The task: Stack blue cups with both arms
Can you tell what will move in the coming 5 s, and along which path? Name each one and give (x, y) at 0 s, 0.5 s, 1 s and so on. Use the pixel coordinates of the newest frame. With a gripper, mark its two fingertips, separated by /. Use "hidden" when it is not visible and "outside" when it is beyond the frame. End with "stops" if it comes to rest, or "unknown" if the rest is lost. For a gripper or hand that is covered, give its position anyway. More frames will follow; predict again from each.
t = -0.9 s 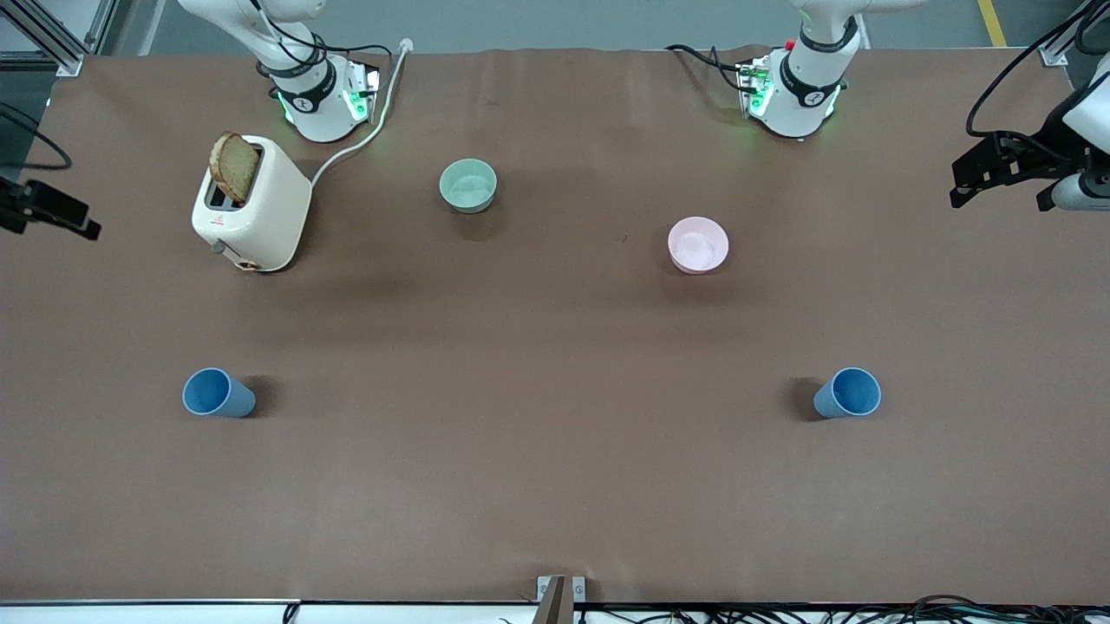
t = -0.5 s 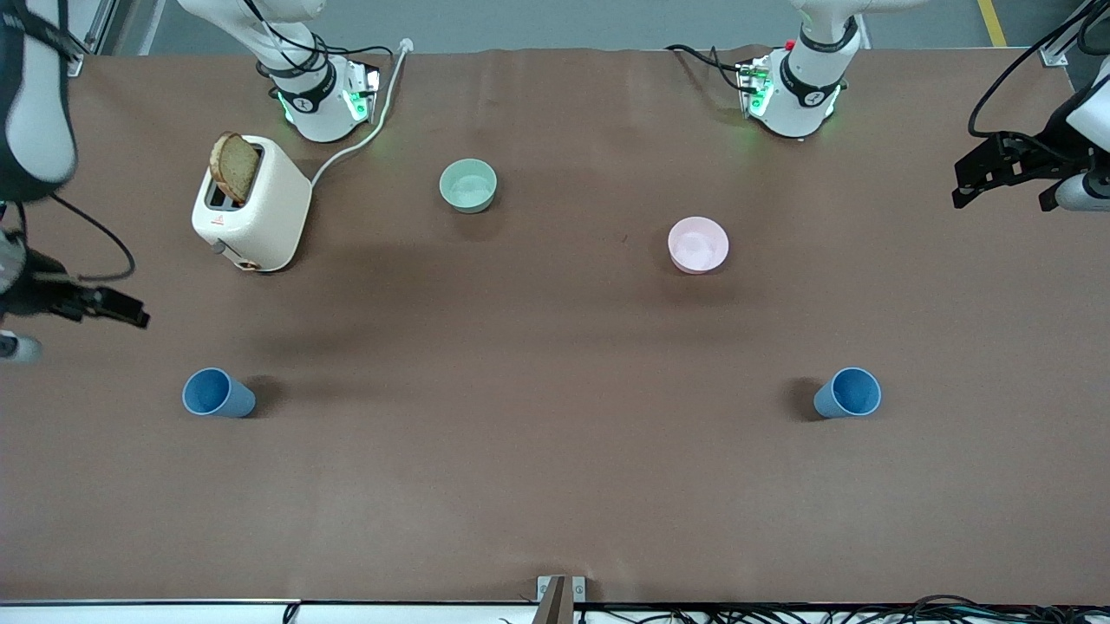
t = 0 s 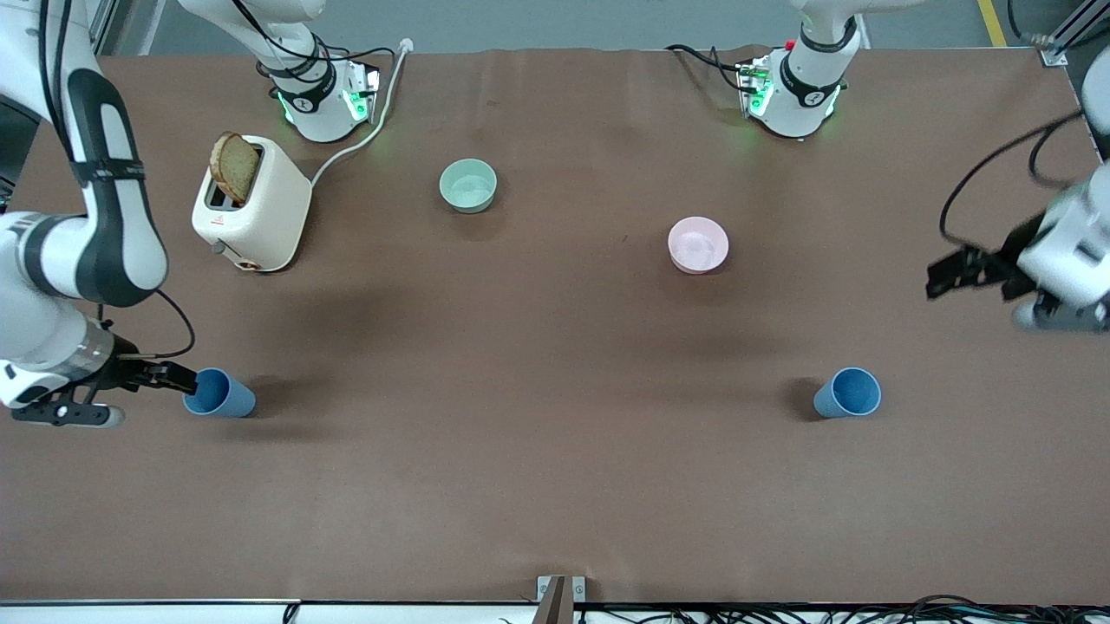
blue cup: (219, 393) (219, 393) (218, 393) (218, 388) (271, 386) (324, 384) (407, 355) (511, 308) (540, 312) (551, 318) (553, 323)
blue cup: (848, 393) (848, 393) (847, 393) (823, 388) (713, 366) (603, 344) (557, 335) stops
robot's left gripper: (930, 297)/(998, 298) (858, 378)/(910, 378) (846, 390)/(877, 390) (853, 393)/(855, 393) (719, 372)/(722, 372) (585, 328)/(588, 327) (563, 342)/(584, 336) (734, 344)/(793, 324) (906, 274)/(981, 262) (947, 216)/(1026, 211) (939, 212)/(1017, 208)
robot's right gripper: (138, 387)/(191, 390) (176, 388)/(223, 388) (193, 396)/(208, 396) (186, 388)/(188, 388) (171, 384)/(173, 384) (289, 379)/(291, 379) (400, 349)/(402, 350) (492, 306)/(494, 306) (532, 309)/(535, 309) stops

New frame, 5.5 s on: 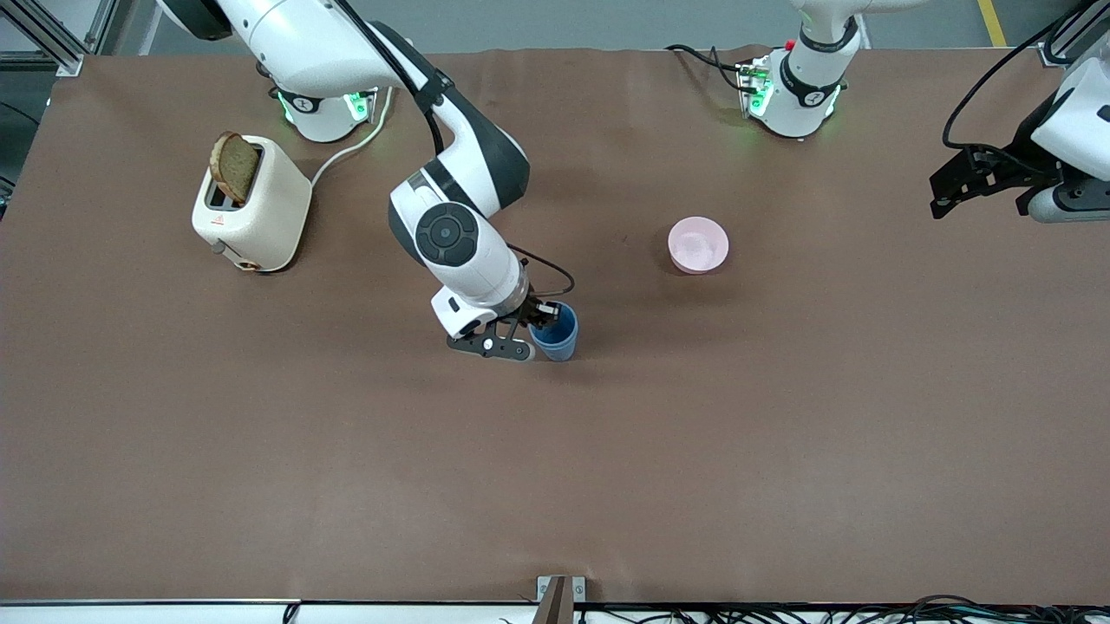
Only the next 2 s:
robot's right gripper: (528, 321)/(540, 323) (437, 327)/(488, 339) (127, 287)/(189, 308) (24, 241)/(96, 251) (24, 242)/(97, 250)

